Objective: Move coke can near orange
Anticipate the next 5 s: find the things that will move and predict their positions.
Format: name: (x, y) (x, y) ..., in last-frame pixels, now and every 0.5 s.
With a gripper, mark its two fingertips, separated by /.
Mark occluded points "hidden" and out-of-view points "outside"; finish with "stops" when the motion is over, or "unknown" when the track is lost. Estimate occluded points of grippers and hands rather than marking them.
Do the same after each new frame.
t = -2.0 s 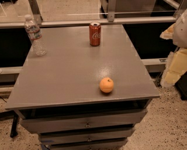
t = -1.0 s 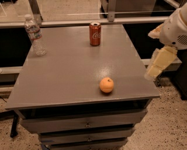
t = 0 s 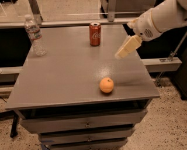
red coke can: (95, 34) (95, 34) (95, 34) (95, 34) (95, 34) (95, 34) (95, 34) (95, 34) (95, 34) (96, 34) (101, 38)
robot gripper: (117, 57)/(128, 24) (111, 52)/(125, 24) (110, 52)/(126, 24) (104, 47)/(124, 25) (98, 42)/(120, 24) (93, 38)/(116, 22) (89, 36)/(110, 22) (87, 35)/(104, 23) (88, 34)/(97, 27) (89, 34)/(98, 27) (94, 37)/(103, 30)

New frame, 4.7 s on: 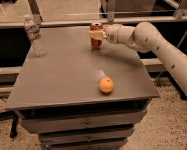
red coke can: (96, 34) (103, 40) (110, 45) (116, 50) (118, 51) (118, 51) (118, 51) (118, 51) (118, 51) (118, 51) (117, 46)
robot gripper: (89, 34)/(98, 27) (96, 39)/(105, 32) (103, 45)/(112, 37) (109, 49)/(119, 42) (111, 51)/(121, 43) (110, 50)/(120, 43) (110, 50)/(120, 43) (110, 50)/(120, 43) (110, 50)/(120, 43) (110, 50)/(120, 43) (110, 46)/(120, 38)

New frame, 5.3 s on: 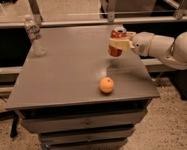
red coke can: (117, 42) (118, 50) (120, 54) (120, 54) (120, 54) (120, 54) (120, 54) (121, 54) (122, 54) (116, 56) (103, 69)
robot gripper: (110, 41)/(120, 34) (113, 44)/(121, 36) (118, 47)/(124, 39) (118, 47)/(124, 39) (118, 47)/(124, 39) (118, 47)/(124, 39) (118, 47)/(124, 39) (118, 46)/(124, 38) (119, 43)/(124, 37) (118, 42)/(129, 32) (120, 44)/(136, 32)

